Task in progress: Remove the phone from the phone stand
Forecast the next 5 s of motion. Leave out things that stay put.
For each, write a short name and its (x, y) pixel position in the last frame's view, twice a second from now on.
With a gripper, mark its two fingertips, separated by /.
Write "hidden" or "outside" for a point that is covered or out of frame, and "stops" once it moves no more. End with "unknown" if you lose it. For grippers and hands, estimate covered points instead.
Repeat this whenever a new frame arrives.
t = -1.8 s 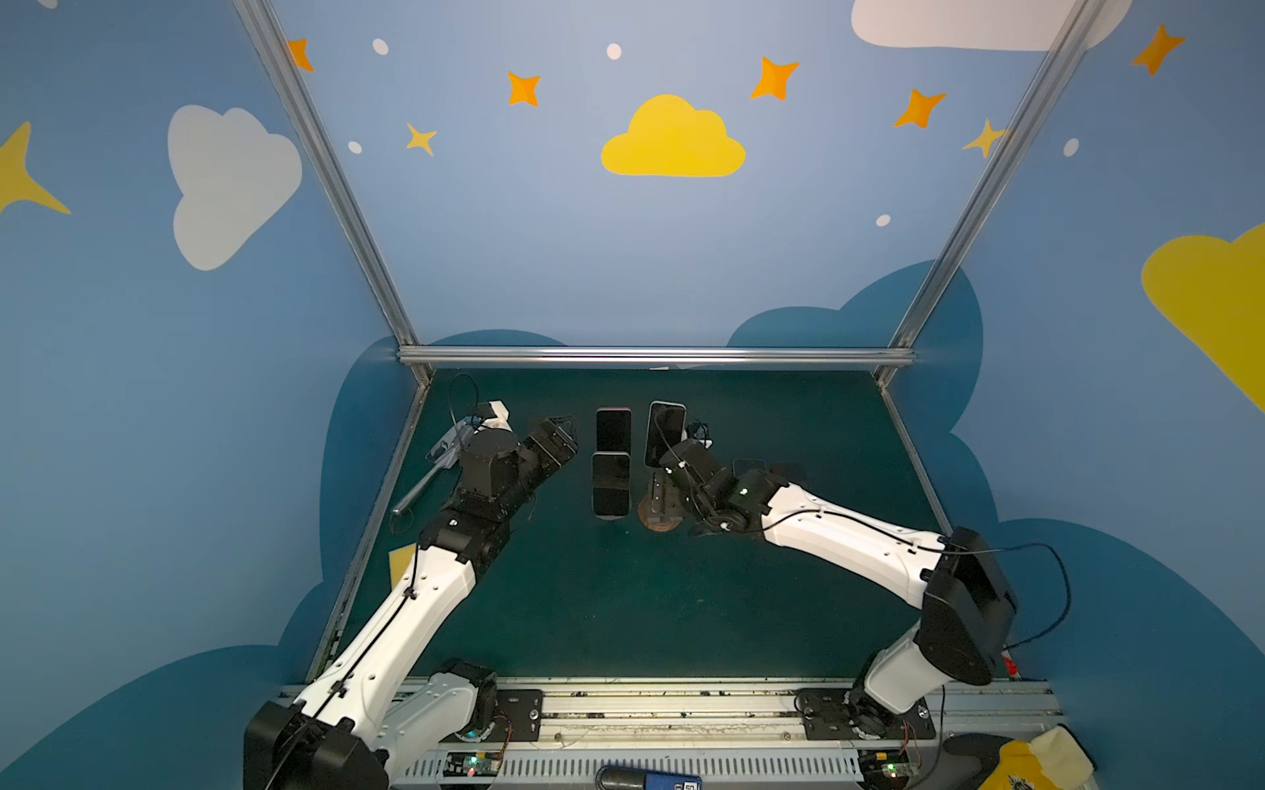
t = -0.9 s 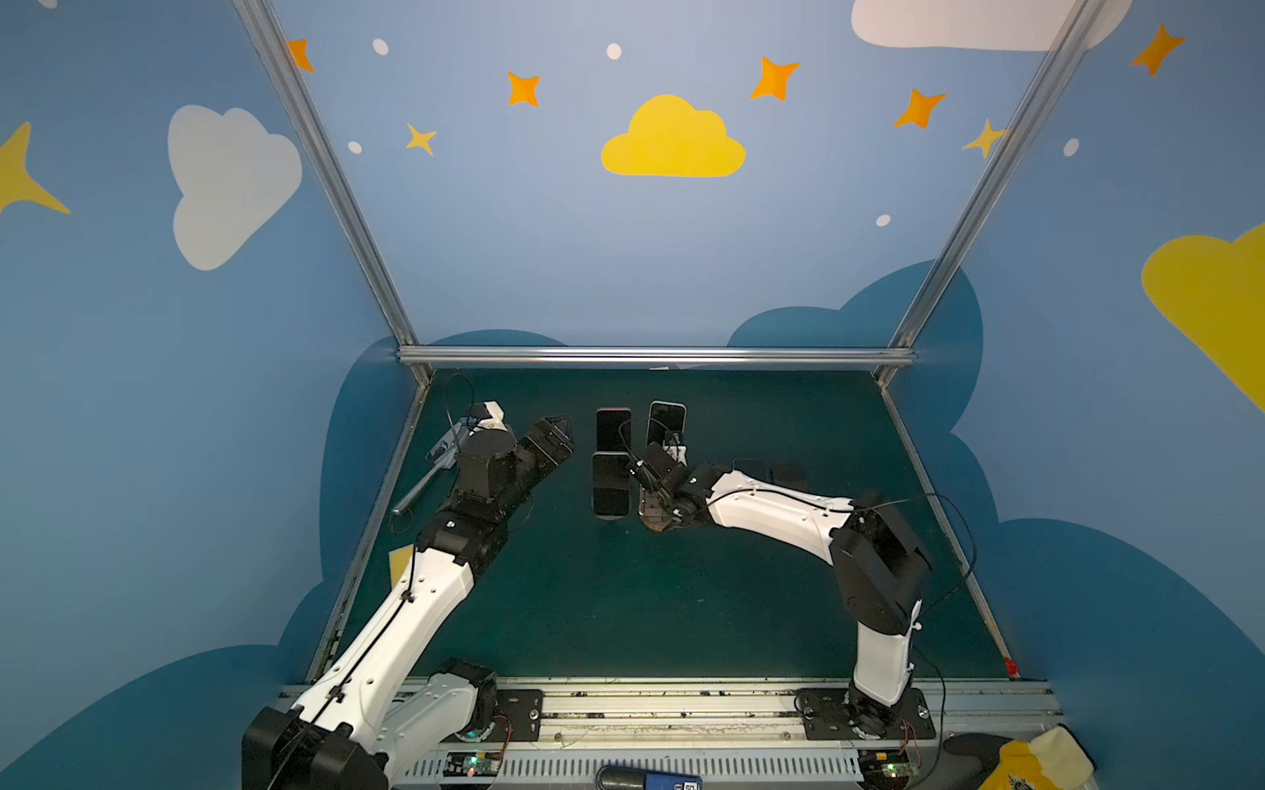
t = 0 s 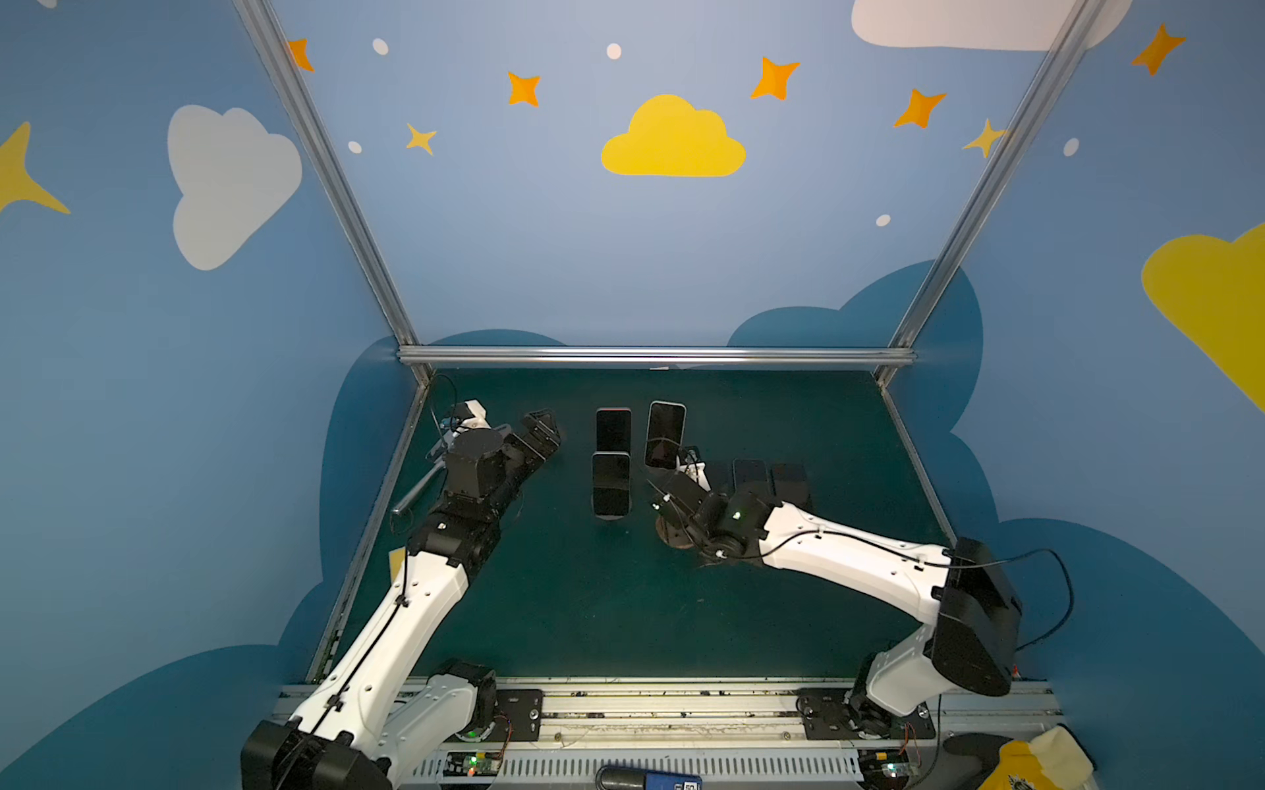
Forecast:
grey round-base phone stand: (676, 523) (609, 547) (523, 465) (504, 447) (502, 446) (502, 446) (502, 446) (502, 446) hidden hidden hidden
left gripper: (546, 413)/(561, 438) (504, 407)/(522, 429) (455, 413)/(482, 429) (442, 415)/(473, 429) (445, 415)/(476, 429) (447, 415)/(478, 429) (445, 415)/(476, 429) (451, 415)/(480, 429) (518, 407)/(540, 431) stops
right gripper: (660, 504)/(676, 496) (599, 541)/(615, 529) (518, 465)/(532, 454) (497, 447)/(511, 435) (496, 446)/(510, 434) (496, 452)/(518, 434) (486, 496)/(512, 474) (528, 492)/(555, 472) (642, 492)/(674, 482) (603, 498)/(636, 486) (591, 487)/(631, 481)

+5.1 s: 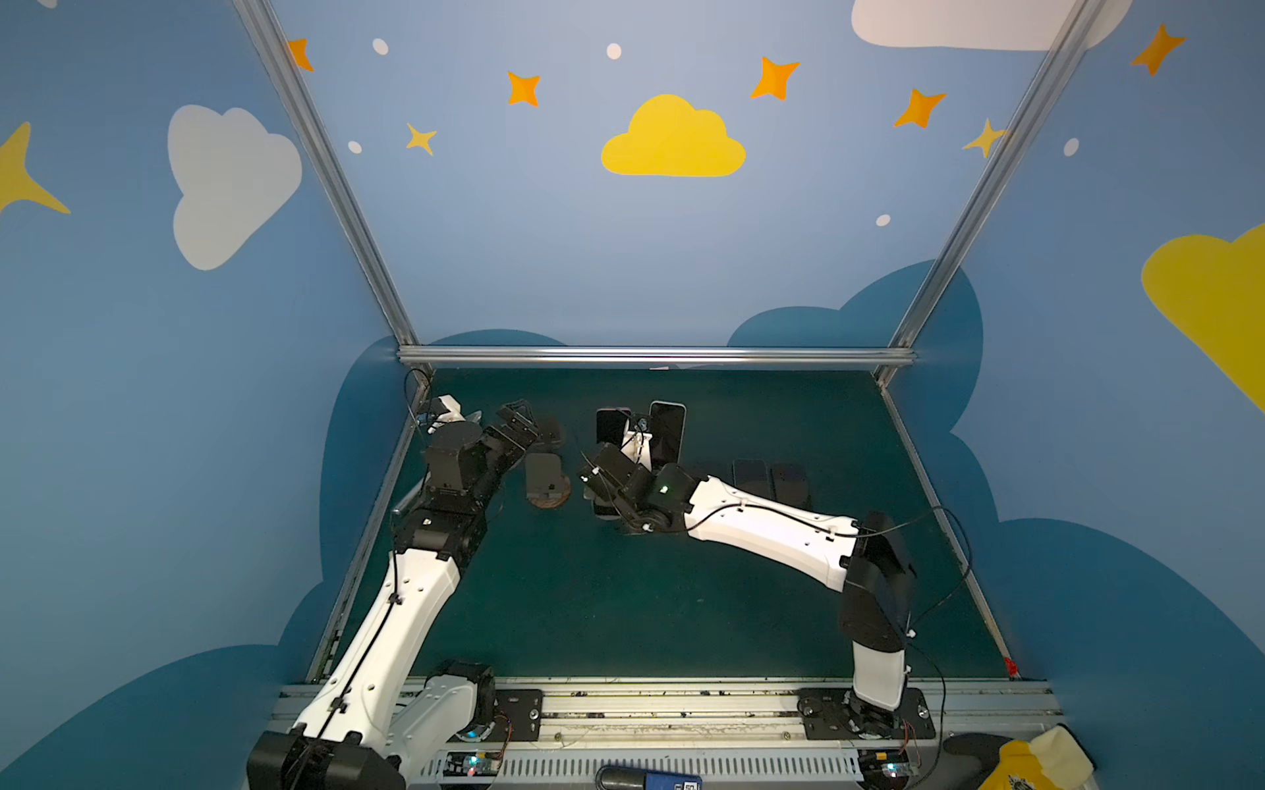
black smartphone: (611, 484) (611, 484) (611, 484) (611, 484) (611, 484) (611, 484) (611, 481) (611, 478) (632, 486) (679, 499) (768, 533)
left gripper: (518, 405)/(540, 429) (516, 405)/(538, 429) (516, 405)/(538, 429) (516, 405)/(538, 429) (516, 405)/(538, 429) (518, 403)/(540, 427) (522, 402)/(543, 426) (525, 401)/(547, 425) (531, 402)/(552, 426) (539, 405)/(559, 430) (547, 408)/(567, 434)
right gripper: (589, 486)/(630, 480) (587, 484)/(632, 480) (587, 484)/(632, 480) (589, 484)/(632, 482) (593, 484)/(631, 484) (593, 484)/(630, 484) (592, 481)/(630, 481) (591, 478)/(629, 478) (613, 486)/(650, 486) (659, 499)/(697, 497) (747, 530)/(787, 529)

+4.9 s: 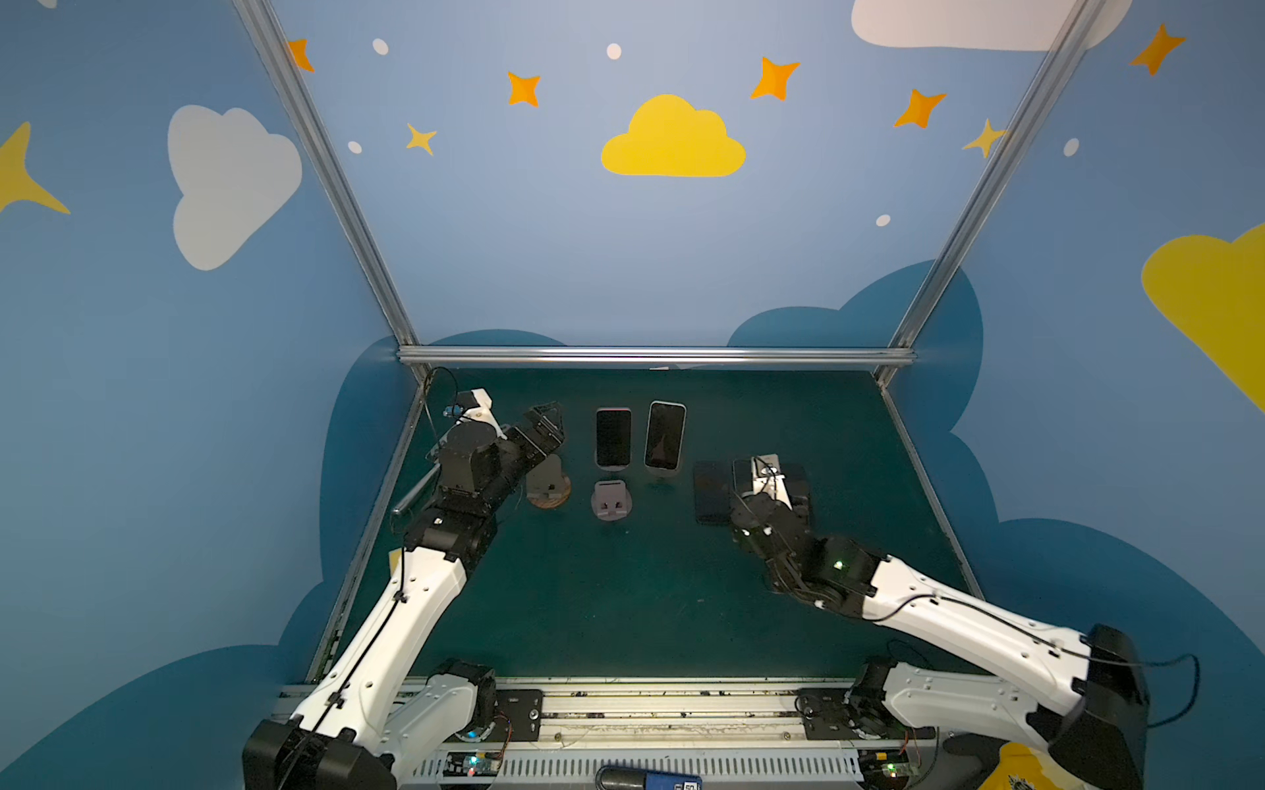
black smartphone: (757, 527) (814, 555) (818, 569) (821, 577) (821, 581) (816, 589) (811, 585) (801, 581) (786, 583) (764, 585) (725, 581)
right gripper: (735, 525)/(775, 523) (795, 551)/(834, 551) (798, 563)/(838, 563) (801, 567)/(841, 570) (801, 566)/(842, 570) (797, 571)/(838, 575) (790, 563)/(833, 566) (779, 555)/(823, 557) (765, 554)/(808, 556) (742, 554)/(785, 556) (703, 549)/(749, 549)

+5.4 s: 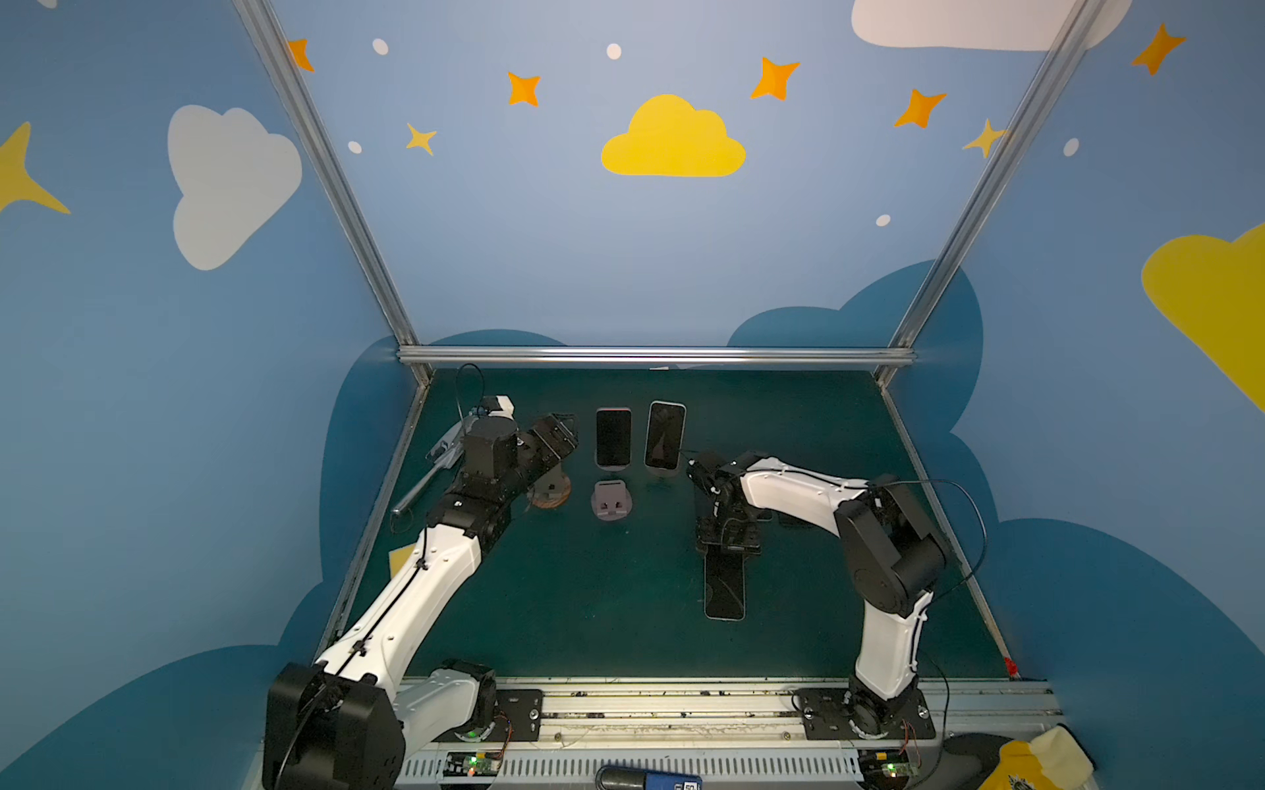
grey round-base phone stand: (611, 500) (611, 500) (611, 500) (611, 500) (611, 500) (611, 500) (613, 500) (617, 501) (611, 506) (587, 531) (524, 504)
left gripper: (561, 417)/(577, 442) (562, 417)/(578, 442) (563, 417)/(579, 442) (564, 417)/(580, 442) (569, 418)/(585, 444) (595, 434)/(606, 465) (613, 459)/(625, 485) (618, 479)/(634, 493) (611, 496)/(632, 503) (587, 519)/(609, 527) (519, 492)/(541, 497)
right gripper: (702, 549)/(749, 549) (699, 548)/(748, 548) (696, 548)/(748, 548) (693, 547)/(747, 547) (693, 536)/(723, 519) (721, 536)/(724, 500) (745, 545)/(746, 509) (754, 549)/(750, 514) stops

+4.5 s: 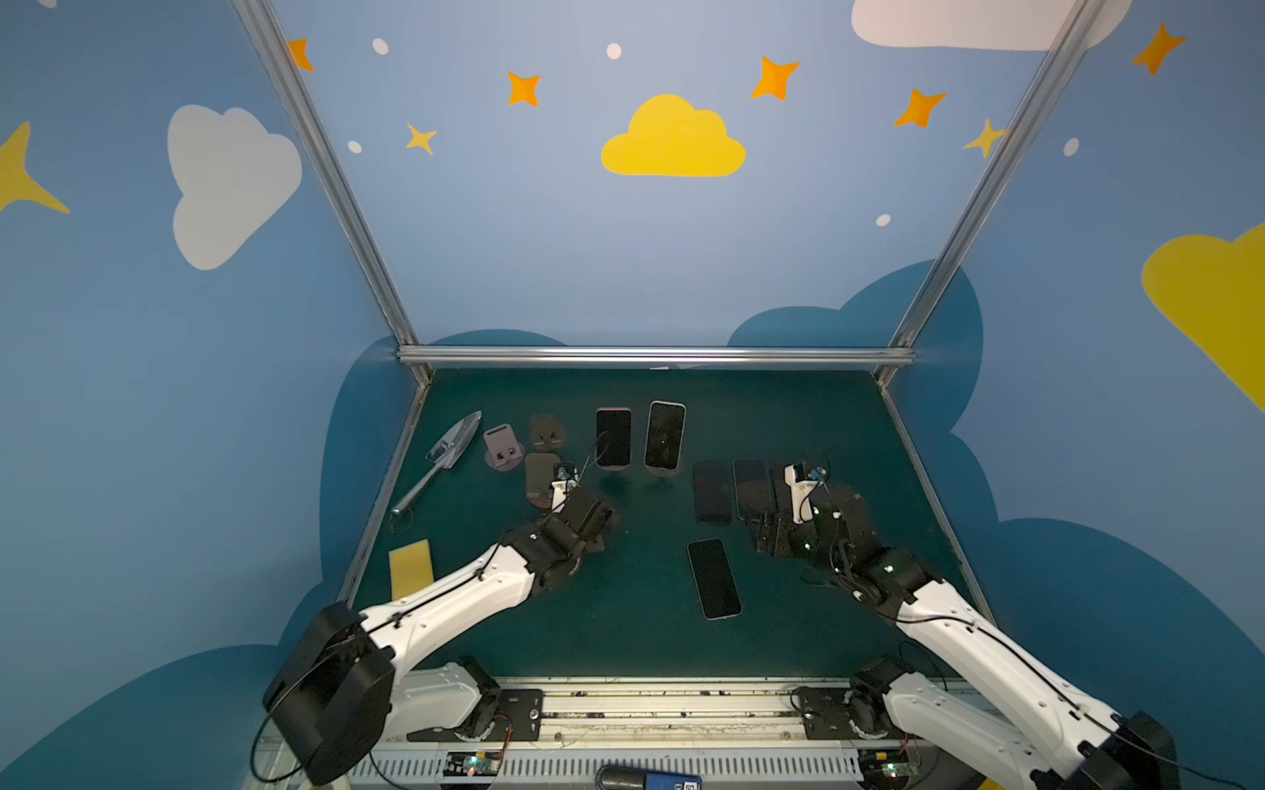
grey round-base phone stand: (587, 531) (524, 504) (482, 487) (474, 486) (474, 486) (474, 486) hidden hidden hidden hidden hidden
left gripper: (587, 519)/(609, 527) (519, 492)/(541, 496) (474, 474)/(498, 476) (477, 454)/(502, 462) (503, 415)/(523, 437) (532, 387)/(548, 421) (538, 405)/(559, 435) (537, 399)/(557, 430) stops
right gripper: (759, 551)/(753, 517) (755, 549)/(751, 515) (755, 549)/(751, 516) (758, 552)/(754, 519) (761, 550)/(757, 517) (759, 548)/(755, 514) (735, 521)/(735, 486) (677, 448)/(689, 419) (638, 419)/(680, 419) (640, 423)/(684, 425) (640, 425)/(684, 429)

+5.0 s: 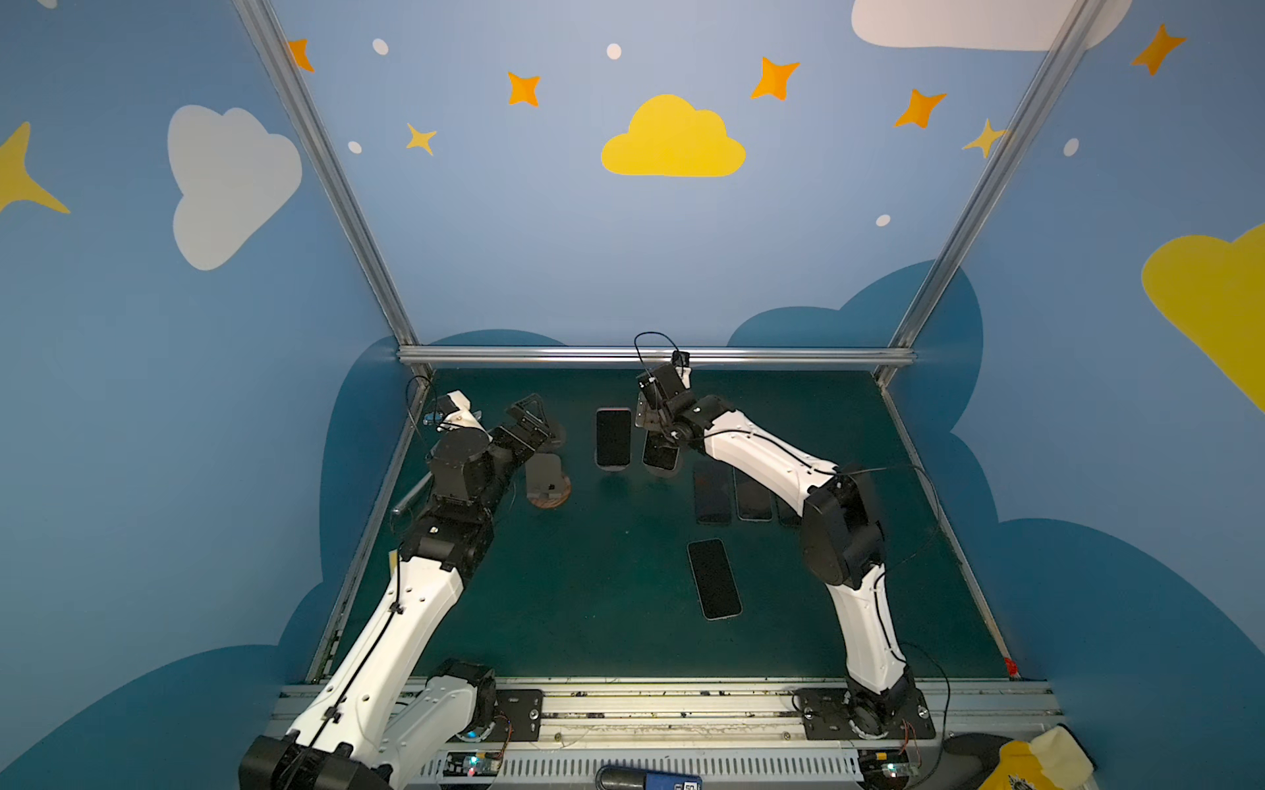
silver-edged smartphone: (664, 434) (663, 434) (662, 434) (663, 435) (664, 436) (689, 445) (741, 472) (789, 513) (800, 545) (798, 569) (793, 585)
left gripper: (532, 397)/(553, 429) (529, 397)/(551, 429) (528, 397)/(550, 429) (531, 398)/(552, 429) (538, 399)/(557, 429) (561, 406)/(577, 434) (600, 421)/(613, 453) (625, 436)/(635, 471) (635, 441)/(645, 478) (646, 444)/(654, 481) (652, 446)/(659, 482)
right gripper: (640, 425)/(684, 429) (642, 427)/(683, 431) (643, 429)/(681, 433) (645, 429)/(681, 433) (646, 431)/(682, 433) (669, 437)/(707, 439) (721, 465)/(759, 466) (771, 507)/(809, 507) (782, 538)/(820, 538) (780, 558)/(819, 558) (775, 569)/(814, 569)

